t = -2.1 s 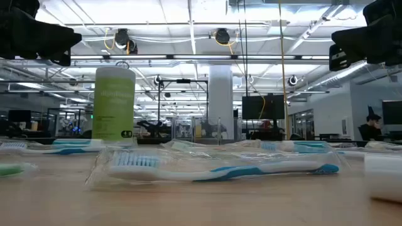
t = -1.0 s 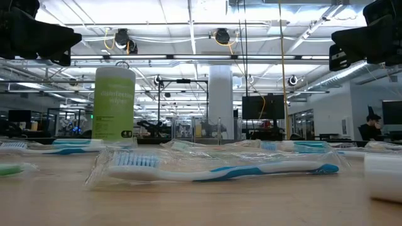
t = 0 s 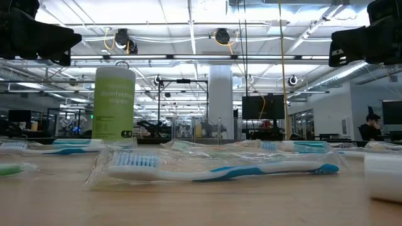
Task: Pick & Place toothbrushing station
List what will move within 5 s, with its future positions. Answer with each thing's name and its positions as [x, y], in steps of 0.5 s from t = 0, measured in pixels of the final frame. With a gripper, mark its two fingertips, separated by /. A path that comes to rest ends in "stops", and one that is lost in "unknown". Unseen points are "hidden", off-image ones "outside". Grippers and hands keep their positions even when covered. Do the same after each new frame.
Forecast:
wrapped blue and white toothbrush: [64, 149] [64, 149] [64, 149] [64, 149] [64, 149] [64, 149] [64, 149] [77, 144] [112, 128] [147, 108] [179, 92]
robot's left gripper: [80, 35]/[72, 31] [80, 26]/[72, 19] [80, 11]/[73, 2] outside [110, 44]/[106, 40] [62, 119]/[59, 119] [45, 148]/[41, 150] [43, 160]/[42, 160] [122, 100]/[122, 100] [157, 66]/[157, 66] [171, 82]/[171, 82]
robot's right gripper: [334, 41]/[334, 41] [335, 42]/[334, 42] [334, 41]/[334, 41] [334, 32]/[334, 33] [334, 33]/[334, 33] [334, 33]/[334, 33] [334, 33]/[334, 33] [318, 24]/[317, 25] [301, 13]/[300, 14] [254, 38]/[254, 39] [222, 51]/[222, 60]

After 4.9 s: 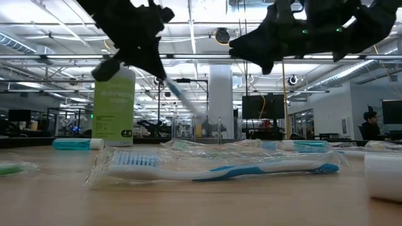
wrapped blue and white toothbrush: [175, 92] [193, 93] [201, 84] [208, 76] [210, 71] [211, 78] [212, 80] [215, 60] [214, 46] [213, 47] [210, 51]
robot's left gripper: [167, 79]/[167, 79] [184, 75]/[184, 75] [194, 64]/[194, 64] [199, 58]/[199, 58] [202, 57]/[202, 57] [205, 55]/[204, 58] [205, 50]/[204, 58] [182, 7]/[185, 6] [199, 30]/[200, 23] [216, 30]/[217, 23] [215, 32]/[216, 29]
robot's right gripper: [228, 46]/[228, 53] [207, 73]/[209, 86] [202, 65]/[202, 81] [202, 65]/[202, 80] [203, 65]/[202, 71] [204, 72]/[204, 73] [205, 72]/[205, 74] [210, 45]/[210, 46] [209, 38]/[208, 39] [207, 42]/[207, 43] [207, 41]/[207, 42]

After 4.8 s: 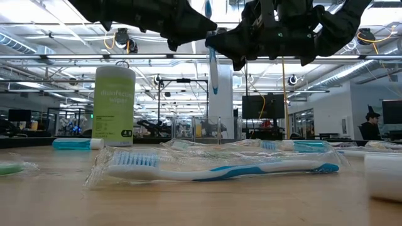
wrapped blue and white toothbrush: [212, 48] [208, 55] [197, 62] [185, 75] [183, 93] [183, 113] [183, 114] [183, 114] [184, 116] [189, 121] [189, 121]
robot's left gripper: [215, 33]/[216, 27] [214, 36]/[214, 35] [204, 48]/[205, 47] [183, 64]/[184, 64] [186, 82]/[187, 82] [187, 100]/[190, 100] [186, 101]/[189, 101] [186, 101]/[190, 101] [186, 102]/[190, 101] [184, 92]/[192, 90] [162, 86]/[165, 81]
robot's right gripper: [207, 41]/[207, 42] [206, 44]/[206, 46] [207, 57]/[208, 64] [210, 74]/[214, 80] [211, 78]/[215, 84] [211, 79]/[215, 85] stops

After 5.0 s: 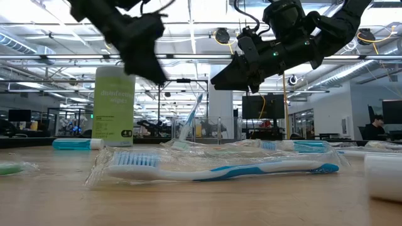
robot's left gripper: [162, 86]/[165, 81] [122, 107]/[125, 108] [115, 111]/[115, 114] [88, 136]/[80, 142] [108, 137]/[100, 143] [108, 139]/[101, 143] [102, 148]/[94, 153] [98, 145]/[84, 149] [77, 130]/[58, 130] [81, 138]/[61, 141] [79, 146]/[59, 149]

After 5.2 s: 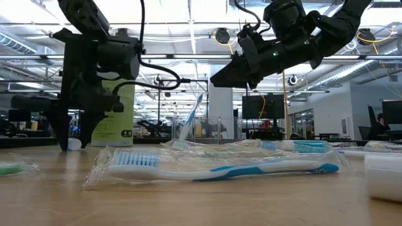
wrapped blue and white toothbrush: [189, 121] [189, 121] [189, 121] [189, 121] [188, 121] [187, 121] [181, 122] [180, 122] stops
small blue mouthwash bottle: [72, 144] [102, 136] [193, 80] [196, 92] [200, 104] [202, 114] [195, 119] [195, 123] [194, 127] [192, 127] [189, 128]
clear plastic organizer: [206, 132] [206, 132] [206, 132] [206, 132] [205, 132] [204, 132] [198, 132] [197, 132] [196, 132] stops
robot's left gripper: [77, 151]/[59, 153] [108, 136]/[98, 137] [209, 62]/[207, 62] [222, 52]/[225, 51] [217, 85]/[222, 85] [205, 97]/[211, 97] [197, 105]/[203, 104] [196, 113]/[202, 113] [193, 115]/[200, 114] [193, 116]/[205, 116] [194, 94]/[207, 93]
robot's right gripper: [212, 80]/[215, 84] [212, 80]/[215, 84] [236, 83]/[238, 85] [252, 79]/[254, 82] [248, 75]/[251, 78] stops

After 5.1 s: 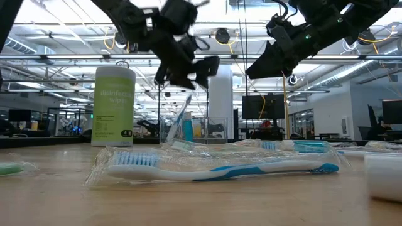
wrapped purple and white toothbrush: [317, 145] [317, 145] [317, 145] [317, 145] [317, 145] [317, 145] [316, 145] [288, 116] [264, 70] [248, 38] [203, 47]
robot's left gripper: [197, 87]/[209, 85] [183, 48]/[190, 45] [161, 54]/[165, 51] [162, 53]/[167, 51] [164, 51]/[169, 49] [164, 51]/[169, 49] [164, 51]/[169, 49] [164, 50]/[169, 48] [168, 45]/[171, 40] [171, 39]/[175, 33] [165, 29]/[168, 23]
robot's right gripper: [247, 72]/[250, 76] [251, 79]/[254, 83] [271, 111]/[275, 109] [283, 129]/[288, 128] [285, 142]/[289, 139] [290, 147]/[295, 145] [292, 147]/[292, 147] [268, 114]/[269, 114] [245, 45]/[245, 46] [238, 18]/[238, 18] [197, 34]/[197, 35]

